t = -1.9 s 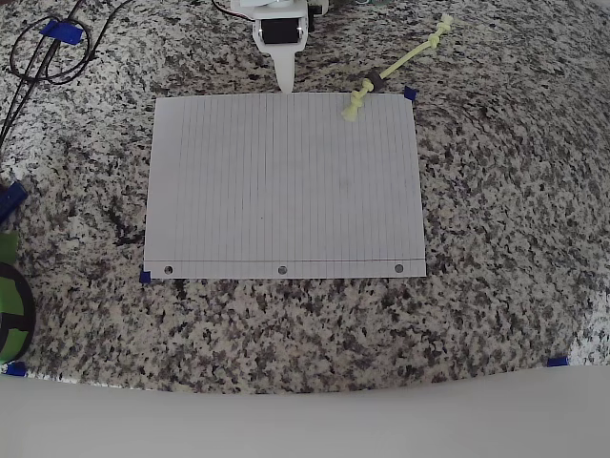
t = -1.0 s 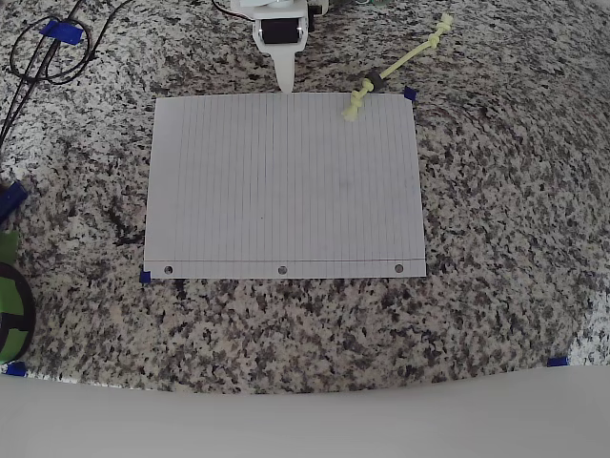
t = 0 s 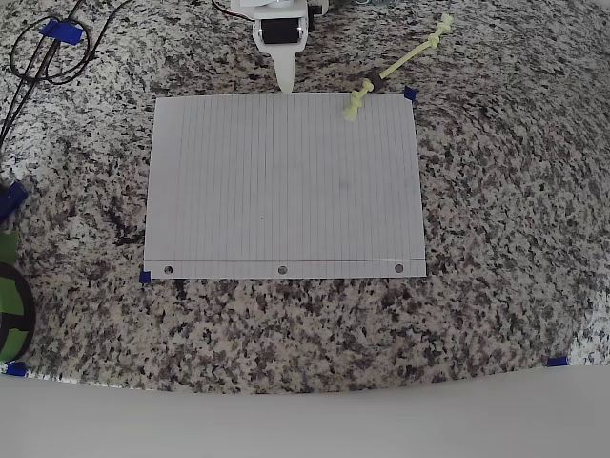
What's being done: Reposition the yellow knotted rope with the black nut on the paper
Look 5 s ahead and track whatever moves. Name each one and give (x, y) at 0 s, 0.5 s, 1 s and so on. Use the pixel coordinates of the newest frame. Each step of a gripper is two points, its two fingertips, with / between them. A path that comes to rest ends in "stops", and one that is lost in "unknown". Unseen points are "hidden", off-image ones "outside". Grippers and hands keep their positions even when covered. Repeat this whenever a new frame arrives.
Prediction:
white robot gripper: (287, 90)/(287, 94) (290, 90)/(290, 94) (295, 86)/(295, 90) (307, 88)/(314, 96) (319, 90)/(333, 102) (326, 93)/(348, 107) (323, 92)/(346, 102) (343, 96)/(374, 105) (344, 98)/(369, 105) (346, 100)/(365, 104) (347, 101)/(361, 104)

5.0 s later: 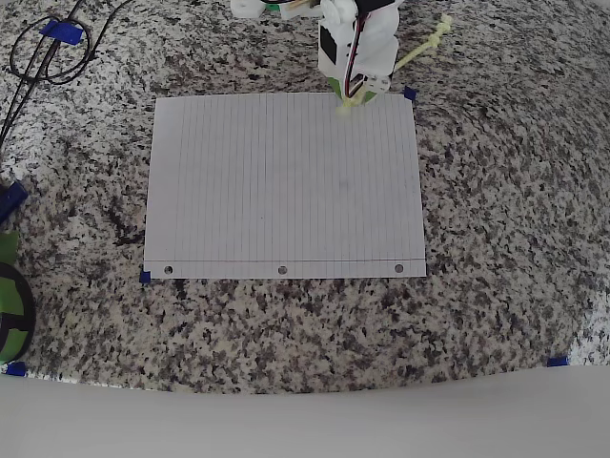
yellow knotted rope with black nut: (396, 68) (332, 100) (269, 133) (175, 144) (96, 107) (156, 134) (185, 128) (185, 98) (155, 75) (112, 83) (138, 101)
white robot gripper: (347, 101)/(361, 104) (281, 104)/(292, 108) (214, 106)/(222, 113) (125, 89)/(129, 96) (63, 50)/(65, 56) (127, 77)/(134, 85) (145, 76)/(152, 84) (142, 48)/(148, 55) (121, 23)/(127, 30) (76, 36)/(86, 47) (116, 71)/(129, 76)

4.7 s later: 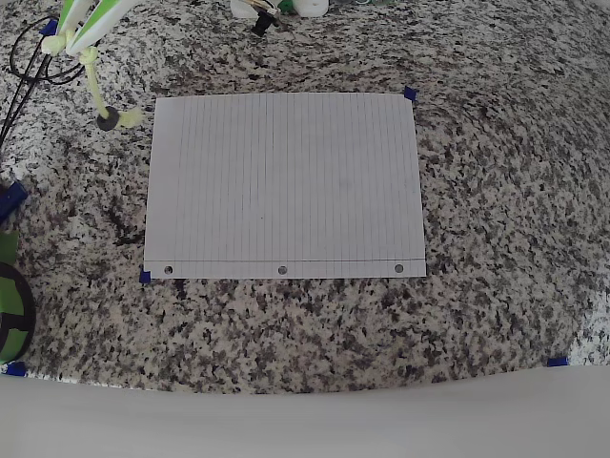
yellow knotted rope with black nut: (94, 86) (167, 112) (228, 129) (259, 130) (273, 130) (288, 136) stops
white robot gripper: (58, 41)/(70, 53) (155, 92)/(169, 92) (243, 120)/(256, 113) (300, 113)/(309, 105) (317, 107)/(334, 99) (313, 106)/(348, 102) (258, 106)/(276, 107) (203, 106)/(205, 112) (204, 103)/(201, 116) (214, 101)/(211, 114) (213, 103)/(208, 120)

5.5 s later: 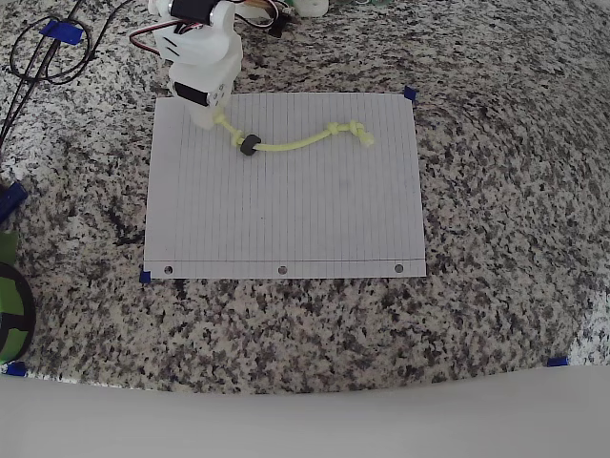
yellow knotted rope with black nut: (288, 136) (288, 136) (288, 136) (288, 136) (269, 136) (237, 136) (176, 128) (144, 122) (207, 129) (232, 135) (251, 141)
white robot gripper: (213, 108)/(207, 129) (216, 111)/(211, 138) (217, 111)/(213, 136) (217, 112)/(212, 133) (201, 108)/(198, 121) (175, 98)/(172, 107) (135, 83)/(131, 90) (133, 75)/(131, 80) (221, 87)/(234, 90) (267, 96)/(287, 98) (302, 105)/(321, 103)

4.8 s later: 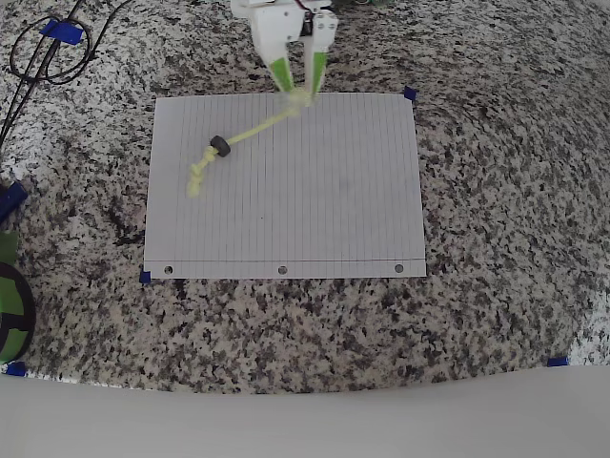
yellow knotted rope with black nut: (242, 139) (264, 143) (279, 146) (282, 147) (285, 148) (286, 148) (285, 147) (284, 145) stops
white robot gripper: (291, 103)/(311, 103) (319, 107)/(338, 102) (327, 115)/(345, 111) (304, 130)/(322, 133) (282, 144)/(300, 156) (265, 153)/(281, 169) (257, 154)/(268, 168) (248, 155)/(254, 168) (249, 155)/(257, 169) (288, 149)/(301, 161) (312, 141)/(323, 149)

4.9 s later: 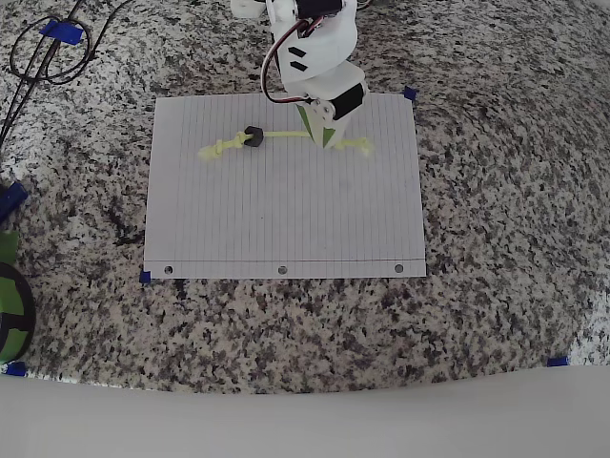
white robot gripper: (314, 140)/(325, 149) (307, 142)/(317, 150) (283, 119)/(286, 126) (270, 96)/(270, 100) stops

